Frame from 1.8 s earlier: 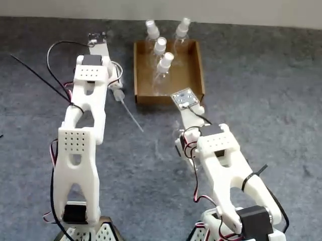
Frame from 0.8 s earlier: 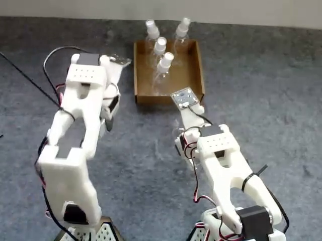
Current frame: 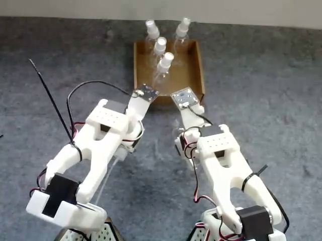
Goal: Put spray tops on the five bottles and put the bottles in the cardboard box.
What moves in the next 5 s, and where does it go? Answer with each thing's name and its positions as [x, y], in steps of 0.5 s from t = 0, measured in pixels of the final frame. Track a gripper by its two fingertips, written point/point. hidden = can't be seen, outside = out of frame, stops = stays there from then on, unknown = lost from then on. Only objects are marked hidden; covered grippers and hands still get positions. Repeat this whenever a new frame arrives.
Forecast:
white spray top with dip tube: [116, 163] [118, 165] [119, 167] [116, 166] [114, 165] [114, 165] [114, 165] [113, 166] [114, 165] [103, 152] [98, 108]
clear plastic bottle: [186, 149] [189, 148] [192, 148] [194, 151] [196, 153] [193, 151] [182, 151] [179, 151] [179, 153] [173, 133] [168, 142]
left gripper: [119, 145]/[132, 152] [120, 145]/[133, 151] [120, 146]/[133, 151] [116, 149]/[129, 155] [113, 152]/[126, 158] [113, 152]/[126, 158] [113, 152]/[126, 158] [113, 153]/[125, 159] [113, 152]/[126, 158] [101, 129]/[114, 132] [91, 83]/[107, 85]
right gripper: [180, 156]/[197, 148] [182, 155]/[199, 148] [184, 156]/[201, 149] [186, 160]/[203, 154] [187, 162]/[205, 156] [182, 153]/[201, 146] [173, 155]/[191, 146] [171, 159]/[188, 149] [171, 164]/[188, 153] [160, 140]/[180, 127] [151, 145]/[173, 131]

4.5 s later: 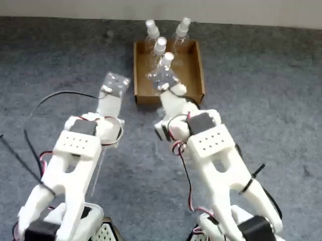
white spray top with dip tube: [103, 152] [98, 108] [79, 107] [85, 109] [92, 107] [94, 107] [97, 108] [101, 110] [109, 115] [126, 122] [145, 127]
clear plastic bottle: [173, 133] [168, 142] [139, 154] [139, 156] [139, 156] [139, 157] [140, 159] [140, 159] [140, 157] [145, 149] [156, 146]
left gripper: [101, 129]/[114, 132] [91, 83]/[107, 85] [53, 85]/[71, 80] [60, 90]/[77, 86] [69, 88]/[86, 84] [71, 88]/[88, 85] [74, 88]/[91, 85] [80, 89]/[97, 87] [91, 92]/[108, 91] [110, 98]/[126, 99] [132, 105]/[147, 108]
right gripper: [160, 140]/[180, 127] [151, 145]/[173, 131] [116, 149]/[134, 133] [116, 152]/[134, 135] [115, 152]/[134, 135] [116, 154]/[135, 136] [117, 155]/[136, 138] [118, 155]/[136, 138] [118, 152]/[137, 135] [124, 144]/[143, 125] [139, 145]/[154, 122]

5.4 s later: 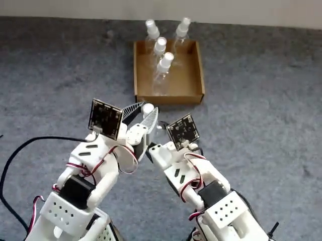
white spray top with dip tube: [153, 126] [153, 126] [152, 125] [163, 115] [168, 103] [141, 97] [138, 105] [158, 93] [189, 71] [200, 61] [196, 63]
clear plastic bottle: [158, 145] [158, 145] [157, 145] [164, 138] [169, 128] [145, 121] [135, 125] [151, 112] [181, 87] [192, 76] [191, 78]
left gripper: [144, 102]/[157, 107] [141, 109]/[159, 115] [136, 110]/[158, 118] [107, 116]/[130, 126] [115, 128]/[140, 138] [117, 128]/[143, 143] [116, 128]/[142, 141] [114, 125]/[141, 136] stops
right gripper: [145, 144]/[160, 122] [144, 144]/[161, 123] [143, 144]/[163, 124] [149, 127]/[173, 116] [153, 115]/[180, 108] [129, 109]/[153, 100] [124, 115]/[146, 106] [142, 105]/[163, 97] [174, 83]/[194, 77] [186, 71]/[205, 67] [183, 71]/[202, 68]

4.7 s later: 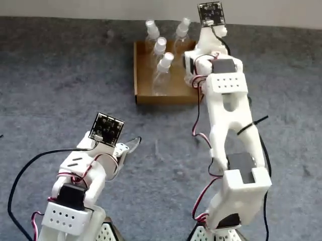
white spray top with dip tube: [198, 61] [195, 65] [193, 69] stops
clear plastic bottle: [192, 76] [190, 79] [190, 83] stops
right gripper: [185, 69]/[203, 65] [182, 73]/[201, 69] [181, 77]/[200, 73] [180, 77]/[200, 73] [181, 77]/[201, 73] [181, 76]/[203, 73] [180, 75]/[204, 72] [180, 75]/[204, 72] [183, 73]/[207, 69] [184, 67]/[209, 63] [185, 70]/[211, 66]

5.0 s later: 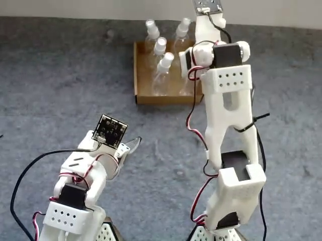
left gripper: [116, 127]/[141, 138] [116, 127]/[140, 139] [116, 127]/[140, 138] [111, 127]/[136, 138] [93, 132]/[119, 139] [82, 142]/[106, 146] [81, 143]/[95, 144] [80, 143]/[91, 144] stops
right gripper: [185, 70]/[211, 66] [189, 81]/[215, 76] [196, 121]/[221, 115] [195, 165]/[217, 159] [193, 164]/[205, 158] [190, 171]/[198, 165] [190, 168]/[198, 163] stops

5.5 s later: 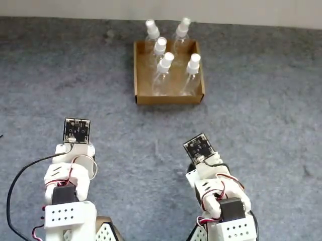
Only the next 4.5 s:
left gripper: [80, 143]/[91, 144] [80, 143]/[91, 144] [80, 143]/[91, 144] [83, 143]/[93, 144] [92, 148]/[101, 149] [93, 167]/[100, 168] [96, 171]/[102, 173] stops

